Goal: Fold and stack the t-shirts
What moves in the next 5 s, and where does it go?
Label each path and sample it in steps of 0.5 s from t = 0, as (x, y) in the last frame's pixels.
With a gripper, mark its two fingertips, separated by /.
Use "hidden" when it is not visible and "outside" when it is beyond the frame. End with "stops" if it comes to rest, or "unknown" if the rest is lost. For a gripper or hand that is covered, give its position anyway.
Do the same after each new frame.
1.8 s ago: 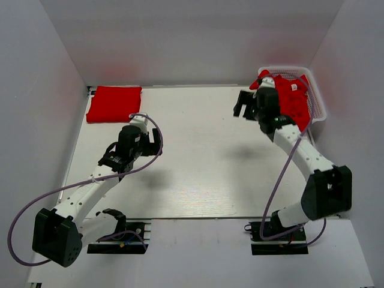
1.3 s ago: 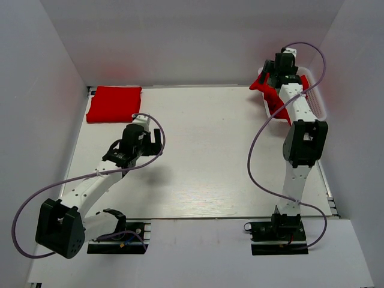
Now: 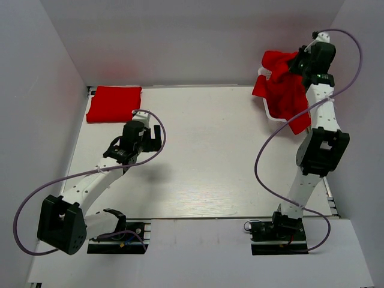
red t-shirt: (287, 89) (282, 69) (259, 55) (220, 74) (202, 122) (202, 146) stops
robot's left gripper: (141, 140)/(160, 141) (141, 140)/(161, 140) (141, 142)/(160, 141) (136, 148)/(156, 144) (126, 156)/(145, 148) (136, 154)/(155, 148) (159, 157)/(176, 156) (187, 169)/(204, 176) (198, 168)/(200, 169) (192, 160)/(192, 160) (185, 158)/(185, 158)
robot's right gripper: (290, 63)/(290, 63) (296, 31)/(296, 31) (283, 8)/(283, 8) (231, 29)/(231, 29) (206, 108)/(206, 108) (204, 133)/(217, 127) (237, 134)/(256, 137) (248, 144)/(267, 149) (245, 146)/(263, 150) (224, 156)/(240, 155) (218, 158)/(223, 157)

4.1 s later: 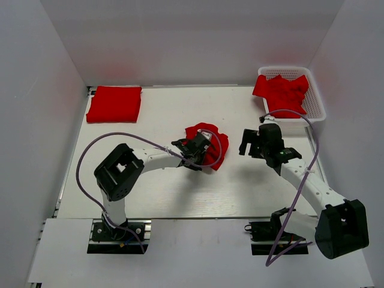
red t-shirt: (203, 146) (204, 146) (205, 145) (210, 133) (217, 113) (210, 119) (216, 83) (258, 118) (231, 128) (210, 121) (207, 120)
robot's left gripper: (197, 166)/(197, 166) (191, 157)/(191, 157) (182, 156)/(182, 156) (162, 120)/(162, 120) (130, 84)/(130, 84) (134, 66)/(134, 66) (144, 55)/(144, 55) (142, 72)/(142, 72) (157, 97)/(157, 97) (137, 121)/(156, 120) (146, 108)/(166, 107)
robot's right gripper: (240, 148)/(258, 150) (220, 160)/(235, 158) (222, 154)/(222, 154) (241, 114)/(241, 114) (269, 77)/(269, 77) (252, 62)/(252, 62) (275, 49)/(275, 49) (330, 48)/(330, 48) (229, 44)/(229, 44) (194, 98)/(208, 89) (205, 98)/(221, 93)

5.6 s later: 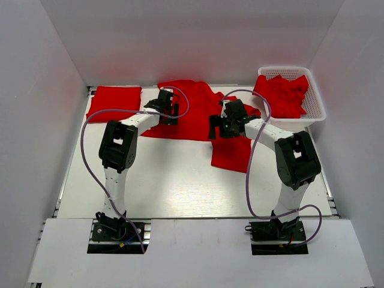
red t-shirt: (207, 120) (204, 125) (201, 131) (200, 134) (200, 134) (200, 134) (200, 134) (200, 134) (200, 133) (208, 121) (212, 111)
robot's left gripper: (155, 120)/(172, 122) (154, 131)/(171, 131) (156, 159)/(173, 158) (138, 160)/(157, 154) (136, 177)/(154, 170) (142, 172)/(145, 171) (146, 171)/(146, 171) (145, 169)/(145, 169) (145, 168)/(145, 168) (143, 110)/(143, 110) (100, 62)/(100, 62)
robot's right gripper: (209, 137)/(224, 136) (214, 147)/(229, 147) (226, 157)/(242, 158) (229, 147)/(247, 149) (240, 150)/(258, 155) (241, 152)/(258, 157) (248, 162)/(266, 169) (253, 169)/(268, 176) (252, 170)/(252, 170) (266, 107)/(266, 107) (324, 52)/(324, 52)

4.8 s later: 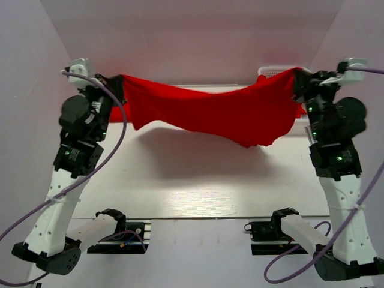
red t-shirt: (217, 110) (203, 112) (207, 135) (199, 74) (201, 91) (200, 129) (200, 136) (202, 140) (202, 138) (202, 133) (201, 130)
robot's left gripper: (120, 75)/(120, 75) (77, 53)/(77, 53) (131, 53)/(131, 53) (119, 23)/(119, 23) (139, 129)/(139, 129) (141, 175)/(141, 175) (137, 179)/(137, 179) (137, 182)/(137, 182) (141, 166)/(141, 166) (135, 154)/(135, 154) (132, 149)/(132, 149)
robot's right gripper: (298, 68)/(298, 68) (348, 42)/(348, 42) (270, 40)/(270, 40) (287, 11)/(287, 11) (254, 126)/(254, 126) (249, 172)/(249, 172) (260, 173)/(260, 173) (264, 179)/(264, 179) (259, 162)/(259, 162) (259, 139)/(259, 139) (256, 128)/(256, 128)

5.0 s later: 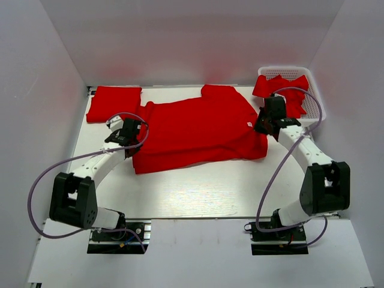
red t-shirt: (201, 130) (201, 128) (201, 128) (201, 128) (201, 128) (204, 145) (205, 154) stops
robot's left gripper: (132, 149)/(132, 149) (134, 146)/(134, 146) (126, 147)/(141, 138) (128, 141)/(146, 132) (142, 159)/(159, 153) (141, 167)/(158, 160) (136, 178)/(153, 170) (135, 162)/(153, 154) (134, 163)/(152, 155) stops
robot's right gripper: (256, 128)/(256, 128) (251, 121)/(251, 121) (237, 117)/(253, 119) (236, 127)/(253, 129) (238, 140)/(253, 145) (246, 157)/(260, 165) (249, 174)/(264, 184) (243, 173)/(257, 180) (240, 178)/(254, 184) (240, 175)/(254, 181) (243, 176)/(258, 183)

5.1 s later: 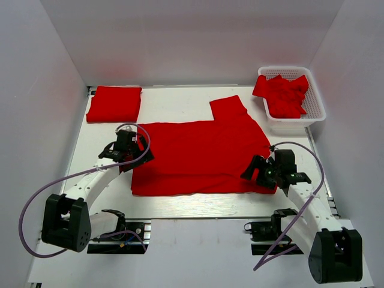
robot's left gripper: (135, 165)/(152, 157) (135, 166)/(153, 158) (136, 166)/(153, 159) (136, 166)/(153, 159) (136, 165)/(153, 158) (134, 163)/(152, 156) (134, 160)/(152, 153) (133, 152)/(151, 146) (126, 138)/(143, 132) (127, 134)/(142, 127) (131, 128)/(141, 124)
robot's right gripper: (241, 176)/(256, 182) (238, 174)/(253, 180) (241, 175)/(248, 178) (246, 178)/(247, 178) (242, 170)/(242, 170) (238, 152)/(238, 152) (233, 146)/(233, 146) (219, 131)/(233, 134) (222, 105)/(237, 106) (225, 99)/(240, 99) (227, 98)/(242, 98)

